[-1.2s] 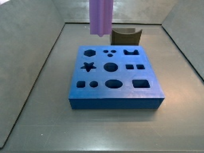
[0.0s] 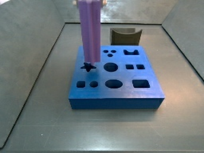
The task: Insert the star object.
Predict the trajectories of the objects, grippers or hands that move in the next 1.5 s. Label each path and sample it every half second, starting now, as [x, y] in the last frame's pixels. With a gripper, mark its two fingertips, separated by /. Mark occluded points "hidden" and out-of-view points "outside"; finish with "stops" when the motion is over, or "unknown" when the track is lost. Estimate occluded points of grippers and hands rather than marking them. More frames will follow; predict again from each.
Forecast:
purple star peg: [91, 31] [89, 41] [82, 44] [83, 51]
blue board with shaped holes: [114, 78] [114, 78] [110, 78] [110, 77]
robot gripper: [79, 6]/[101, 5] [79, 19]/[98, 19] [72, 24]/[91, 24] [74, 34]/[92, 34]

